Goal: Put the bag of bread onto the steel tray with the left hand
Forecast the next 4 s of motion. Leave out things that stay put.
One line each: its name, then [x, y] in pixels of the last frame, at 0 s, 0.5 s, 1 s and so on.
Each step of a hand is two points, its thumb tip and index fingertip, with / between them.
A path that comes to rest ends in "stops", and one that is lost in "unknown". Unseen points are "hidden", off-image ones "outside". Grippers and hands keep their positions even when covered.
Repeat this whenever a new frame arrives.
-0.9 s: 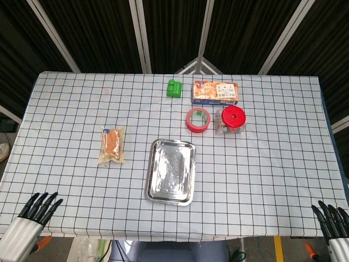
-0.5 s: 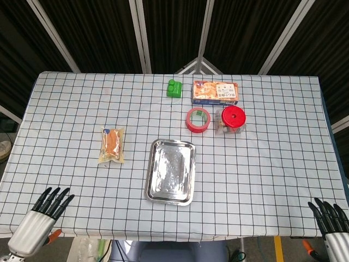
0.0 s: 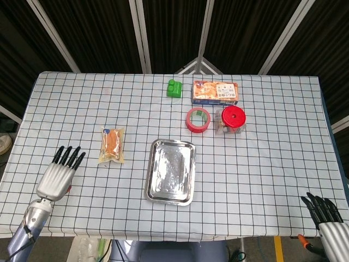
bag of bread: [112, 145] [112, 145] [110, 144] [105, 146] [113, 144] [160, 160] [175, 162] [178, 162] [178, 162]
left robot hand: [71, 186]/[85, 153] [98, 158]/[111, 131] [107, 157]/[119, 133] [106, 154]/[113, 134] [114, 152]/[122, 130] [161, 166]/[172, 147] [174, 172]/[190, 152] [129, 186]/[143, 157] [83, 198]/[91, 162]
right robot hand: [299, 235]/[301, 197] [306, 227]/[313, 189] [310, 227]/[319, 189] [308, 227]/[316, 189] [309, 228]/[316, 189] [315, 225]/[324, 187] [316, 225]/[326, 188] [315, 224]/[324, 188] [313, 223]/[321, 187]

